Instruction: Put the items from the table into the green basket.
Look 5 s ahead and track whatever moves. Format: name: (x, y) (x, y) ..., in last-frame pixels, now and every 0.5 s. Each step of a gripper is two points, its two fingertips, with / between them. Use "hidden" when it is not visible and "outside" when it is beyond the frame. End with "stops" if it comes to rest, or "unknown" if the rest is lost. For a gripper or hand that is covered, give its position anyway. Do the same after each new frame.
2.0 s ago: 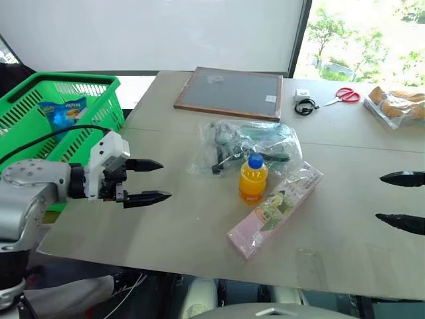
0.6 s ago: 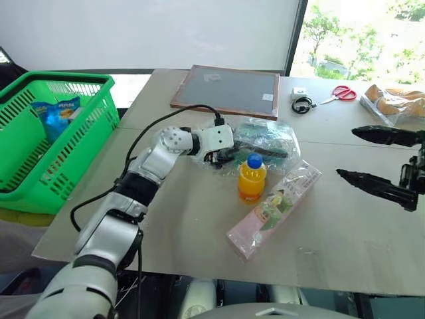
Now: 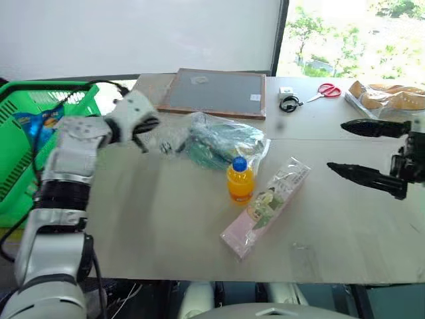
clear plastic bag with dark green item: (211, 142) (226, 142) (229, 141) (205, 136) (146, 135) (145, 140) (144, 140) (144, 140) (142, 140) (139, 141) (146, 137)
orange juice bottle with blue cap: (240, 181) (252, 180) (253, 179) (248, 178) (251, 179) (251, 179) (253, 181) (257, 181) (225, 153) (194, 125) (117, 97)
long pink package: (265, 207) (274, 209) (275, 209) (270, 206) (273, 207) (272, 208) (272, 209) (272, 209) (271, 209) (269, 209) (273, 210)
left gripper: (160, 120)/(147, 152) (185, 134)/(190, 156) (228, 141)/(225, 162) (214, 139)/(212, 146) (173, 137)/(173, 147) (205, 147)/(213, 168) (227, 162)/(234, 184) (246, 174)/(254, 196) (222, 147)/(233, 166) (198, 120)/(211, 136) (117, 87)/(136, 96)
right gripper: (340, 126)/(327, 164) (330, 129)/(318, 165) (330, 138)/(318, 176) (331, 139)/(318, 178) (323, 139)/(312, 178) (323, 145)/(313, 184) (327, 148)/(316, 188) (330, 150)/(318, 192) (315, 142)/(305, 185) (300, 135)/(291, 177) (275, 119)/(270, 162)

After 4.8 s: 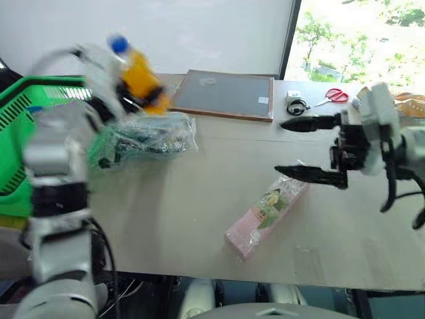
clear plastic bag with dark green item: (141, 140) (154, 134) (162, 131) (153, 136) (146, 139) (143, 138) (147, 136) (153, 132) (161, 127) stops
orange juice bottle with blue cap: (141, 77) (81, 127) (44, 154) hidden hidden hidden hidden hidden hidden hidden hidden
long pink package: (269, 209) (280, 212) (286, 214) (279, 212) (274, 210) (279, 210) (272, 194) (249, 156) (238, 133) stops
left gripper: (151, 80)/(164, 89) (66, 98)/(94, 107) (44, 101)/(83, 110) (162, 147)/(188, 159) (260, 185)/(274, 201) (274, 199)/(287, 215) (240, 175)/(251, 189) (144, 105)/(154, 117) (60, 67)/(72, 77) (20, 78)/(59, 100) (5, 83)/(68, 113)
right gripper: (279, 125)/(274, 167) (270, 111)/(264, 154) (274, 111)/(266, 153) (310, 145)/(300, 185) (339, 173)/(327, 212) (364, 185)/(352, 225) (350, 171)/(339, 212) (292, 125)/(283, 166) (254, 94)/(246, 134) (252, 96)/(244, 134) (254, 101)/(246, 139)

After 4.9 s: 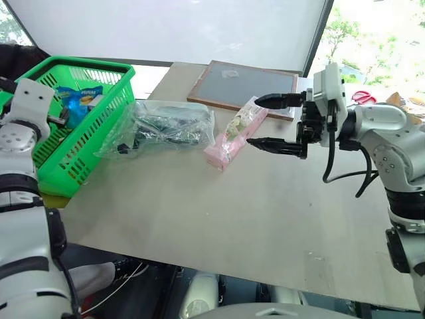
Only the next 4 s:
clear plastic bag with dark green item: (158, 127) (159, 127) (160, 128) (153, 132) (135, 138) (135, 139) (145, 133) (160, 128) (167, 129)
long pink package: (236, 133) (238, 133) (239, 134) (234, 135) (222, 136) (218, 131) (69, 64) (18, 80) (59, 105)
left gripper: (2, 81)/(67, 114) (15, 89)/(70, 110) (27, 97)/(73, 106) (138, 106)/(168, 114) (214, 124)/(234, 135) (208, 130)/(225, 139) (60, 62)/(85, 75) (7, 93)/(35, 104) (51, 54)/(90, 59)
right gripper: (254, 102)/(246, 140) (253, 97)/(246, 137) (253, 93)/(246, 134) (271, 98)/(260, 137) (294, 105)/(278, 142) (294, 105)/(277, 143) (269, 85)/(256, 127) (253, 81)/(244, 126) (265, 97)/(255, 138)

